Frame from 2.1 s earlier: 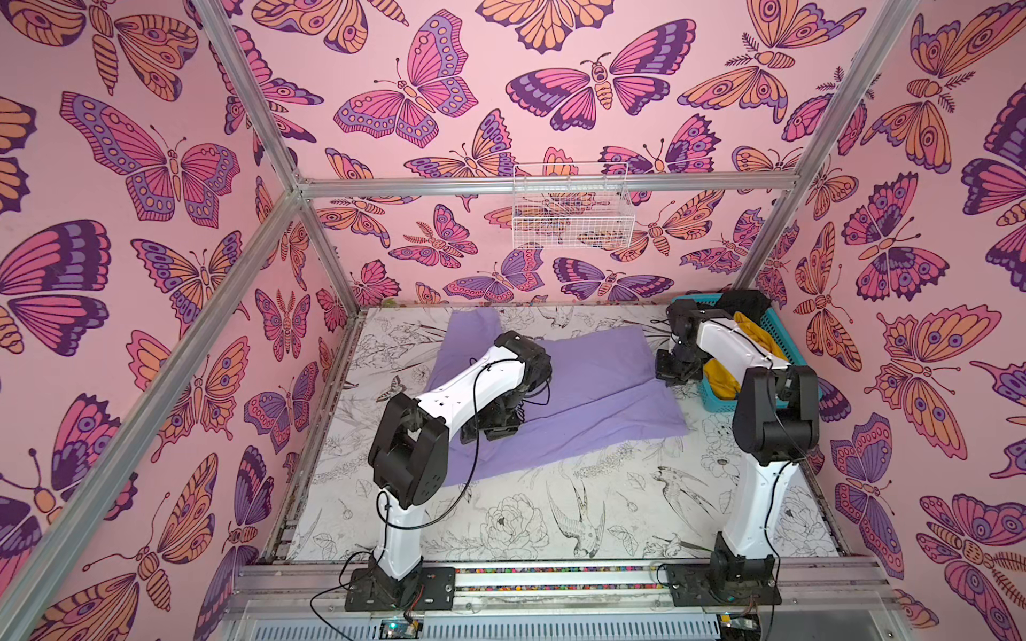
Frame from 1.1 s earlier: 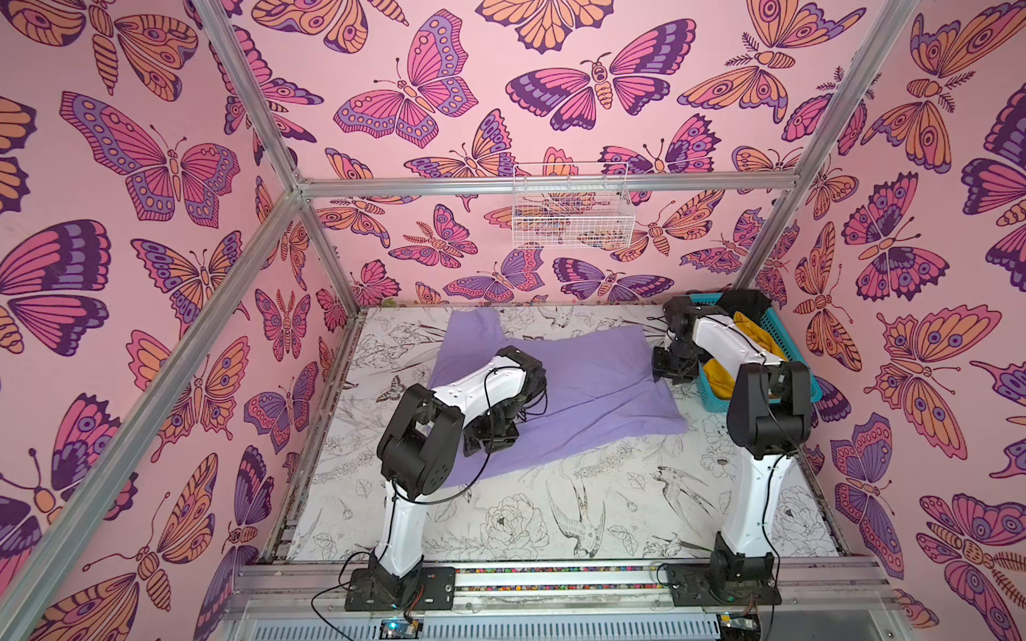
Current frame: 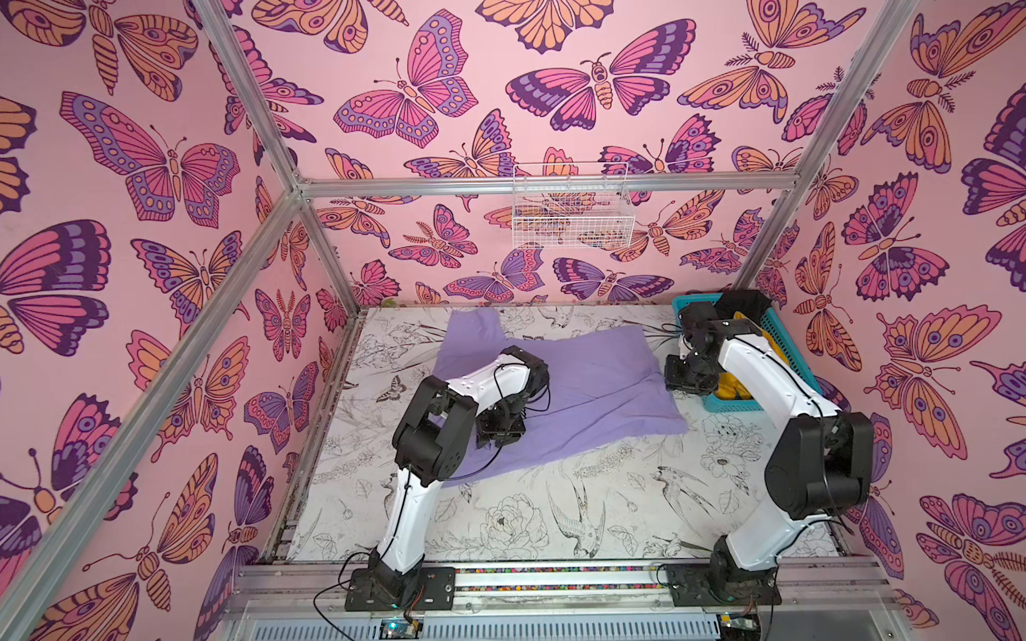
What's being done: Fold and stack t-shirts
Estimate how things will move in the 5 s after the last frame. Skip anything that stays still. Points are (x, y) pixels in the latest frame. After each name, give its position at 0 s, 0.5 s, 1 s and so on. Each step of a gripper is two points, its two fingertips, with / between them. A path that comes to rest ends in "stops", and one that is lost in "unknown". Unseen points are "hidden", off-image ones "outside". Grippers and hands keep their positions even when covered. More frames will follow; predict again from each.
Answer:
purple t-shirt: (542, 397) (542, 397) (542, 397) (541, 397) (540, 397) (540, 397) (540, 397) (540, 397) (540, 398) (542, 402) (550, 417)
robot's left gripper: (479, 447)/(497, 447) (485, 450)/(485, 450) (474, 446)/(474, 446) (483, 455)/(483, 455) (485, 455)/(486, 455) (486, 454)/(486, 454) (486, 454)/(486, 454) (486, 454)/(486, 454) (479, 457)/(480, 457) (480, 476)/(481, 476) (480, 514)/(481, 514)
robot's right gripper: (667, 388)/(686, 391) (669, 388)/(686, 391) (670, 397)/(687, 400) (648, 390)/(664, 393) (645, 368)/(660, 370) (648, 380)/(658, 381) (648, 382)/(654, 383) (649, 376)/(650, 376) (666, 383)/(667, 383) (679, 435)/(680, 435) (713, 488)/(714, 488)

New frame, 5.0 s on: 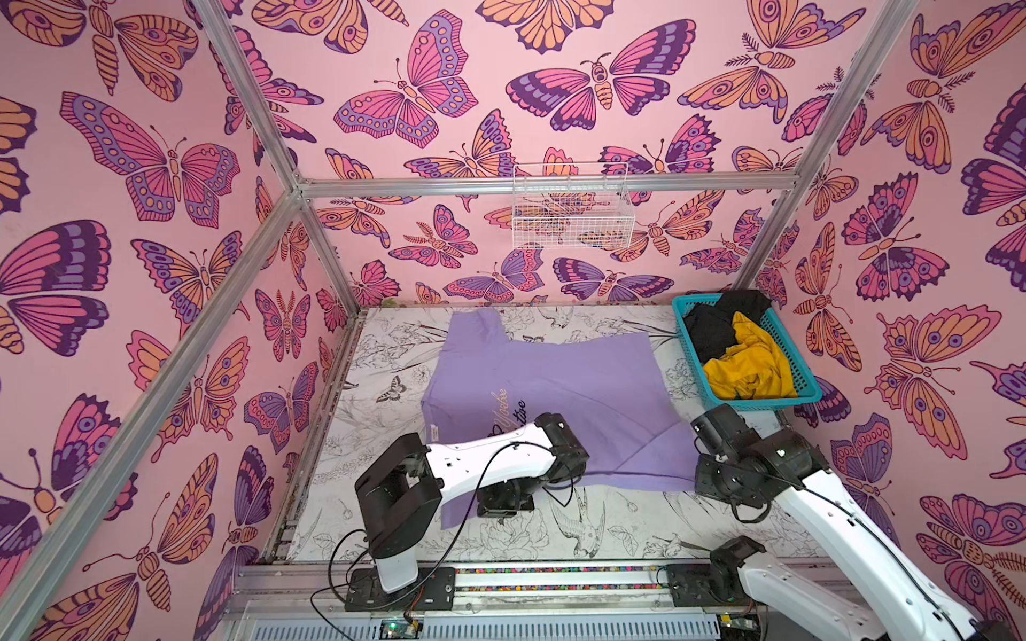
robot's left gripper: (480, 514)/(481, 514) (464, 548)/(465, 547) (471, 521)/(472, 521) (471, 486)/(472, 486) (464, 457)/(465, 457) (470, 448)/(471, 448) (480, 431)/(481, 431) stops
robot's right gripper: (713, 488)/(714, 488) (729, 504)/(730, 504) (717, 489)/(718, 490) (700, 460)/(701, 460) (691, 437)/(692, 437) (680, 438)/(686, 439) (677, 439)/(684, 440) (671, 436)/(685, 439) stops

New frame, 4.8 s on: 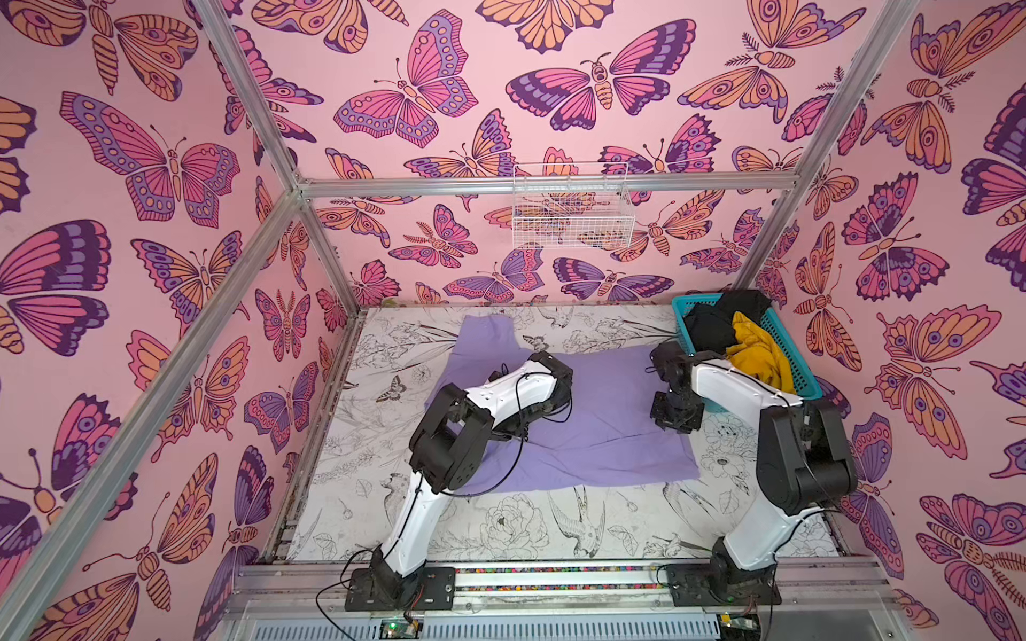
robot's left gripper: (478, 436)/(478, 436) (474, 442)/(475, 442) (474, 444)/(475, 444) (473, 445)/(474, 445) (473, 445)/(473, 445) (470, 449)/(471, 449) (469, 453)/(470, 453) (476, 445)/(477, 446) (480, 417)/(482, 418) (481, 406)/(500, 412) (461, 397)/(490, 395)
robot's right gripper: (665, 428)/(678, 432) (668, 438)/(681, 441) (671, 431)/(683, 434) (675, 433)/(676, 433) (695, 425)/(696, 425) (685, 418)/(685, 418) (677, 420)/(696, 422) (676, 400)/(699, 404) (671, 403)/(697, 407) (668, 409)/(695, 413) (621, 408)/(639, 410)

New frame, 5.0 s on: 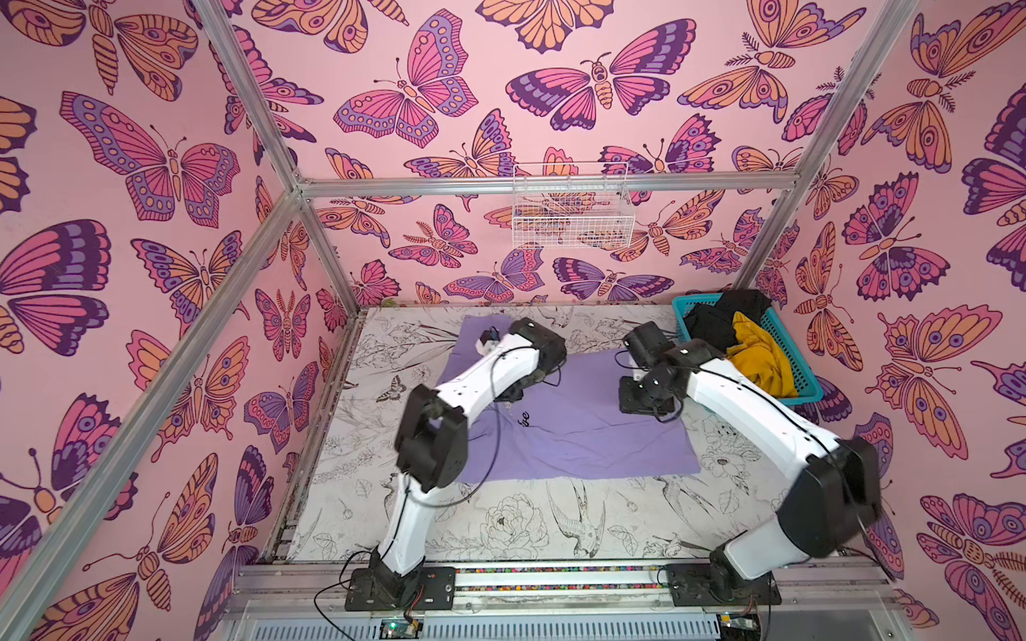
purple t-shirt: (553, 410) (553, 410) (553, 410) (555, 410) (571, 417) stops
robot's left gripper: (461, 397)/(490, 395) (423, 422)/(432, 416) (430, 461)/(444, 454) (428, 462)/(442, 454) (431, 463)/(446, 456) (433, 454)/(449, 447) (425, 444)/(441, 435) (420, 448)/(436, 439) (416, 452)/(432, 443) stops
robot's right gripper: (621, 408)/(639, 410) (534, 397)/(546, 395) (525, 437)/(537, 432) (537, 435)/(538, 434) (567, 447)/(569, 446) (545, 424)/(561, 416) (521, 440)/(533, 433) (518, 427)/(529, 419) (526, 428)/(537, 421) (526, 415)/(537, 408) (529, 413)/(535, 409)

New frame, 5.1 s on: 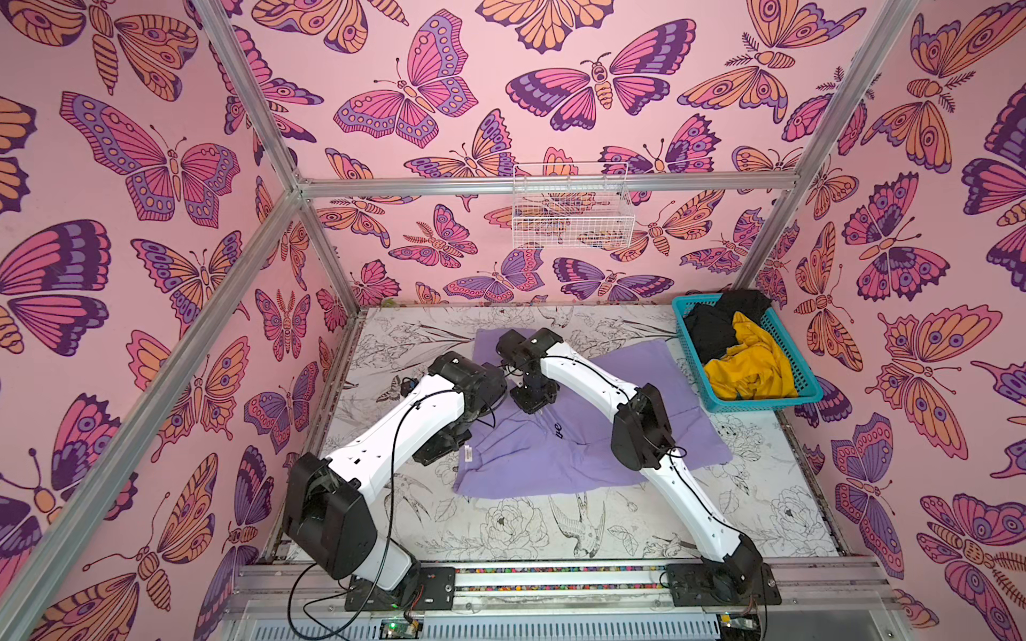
robot's left gripper: (415, 459)/(431, 450) (417, 461)/(432, 453) (423, 460)/(438, 453) (442, 458)/(454, 452) (481, 439)/(490, 435) (486, 434)/(496, 429) (489, 440)/(498, 435) (491, 438)/(496, 436) (490, 431)/(491, 431) (491, 414)/(492, 414) (496, 395)/(496, 395)
robot's right gripper: (531, 411)/(534, 408) (542, 400)/(543, 399) (556, 410)/(557, 409) (548, 408)/(561, 399) (555, 378)/(570, 369) (561, 387)/(575, 378) (562, 387)/(576, 378) (564, 387)/(575, 380) (564, 388)/(572, 383) (565, 391)/(573, 385) (567, 397)/(575, 392)

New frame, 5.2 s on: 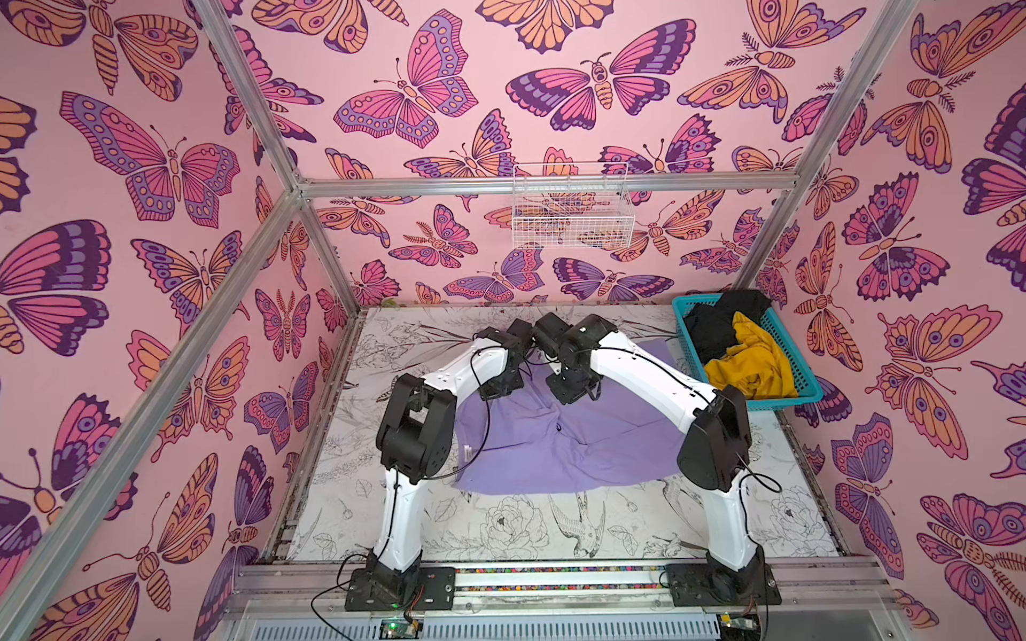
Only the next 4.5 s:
purple t-shirt: (574, 418) (574, 418) (575, 417) (575, 418) (574, 418) (558, 426) (545, 434) stops
robot's left gripper: (495, 393)/(496, 393) (489, 387)/(489, 387) (479, 379)/(498, 376) (479, 415)/(500, 407) (502, 448)/(520, 440) (494, 455)/(505, 450) (450, 471)/(463, 466) (455, 360)/(472, 352) (450, 353)/(463, 349) (444, 353)/(456, 348)
robot's right gripper: (567, 397)/(575, 392) (568, 397)/(576, 392) (570, 403)/(579, 397) (594, 389)/(605, 384) (617, 364)/(633, 360) (623, 370)/(639, 367) (625, 391)/(642, 387) (631, 346)/(647, 346) (636, 340)/(648, 342) (637, 350)/(649, 352)

